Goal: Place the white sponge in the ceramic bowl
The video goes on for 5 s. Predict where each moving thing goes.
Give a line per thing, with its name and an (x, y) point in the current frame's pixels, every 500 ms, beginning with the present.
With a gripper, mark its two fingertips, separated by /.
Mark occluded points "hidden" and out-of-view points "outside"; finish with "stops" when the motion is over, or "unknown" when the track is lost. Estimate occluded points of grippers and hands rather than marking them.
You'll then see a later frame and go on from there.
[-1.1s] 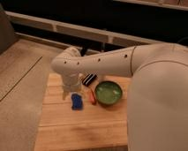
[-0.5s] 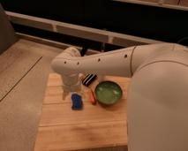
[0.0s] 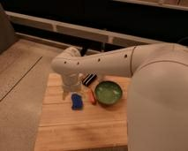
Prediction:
robot's right gripper: (65, 99)/(84, 97) (65, 99)/(84, 97) (65, 99)/(84, 97) (72, 90)/(88, 86) (79, 83)/(94, 79) (70, 88)/(85, 83) (66, 96)/(81, 90) (67, 98)/(81, 93) (63, 95)/(76, 87) (60, 101)/(73, 91) (67, 104)/(80, 94)

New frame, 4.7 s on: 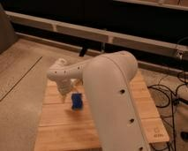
blue and white sponge: (77, 102) (77, 102) (77, 102) (75, 101) (73, 100) (72, 97) (73, 93) (77, 90) (91, 87) (104, 86) (105, 88)
robot's right gripper: (63, 103)/(75, 93) (68, 104)/(80, 95) (67, 104)/(79, 97) (71, 101)/(75, 98) (72, 98)/(73, 98) (69, 95)/(70, 94) (68, 90)/(69, 90) (71, 86)/(72, 85) (86, 82)/(88, 82) (98, 82)/(99, 81) (99, 84)/(104, 83)

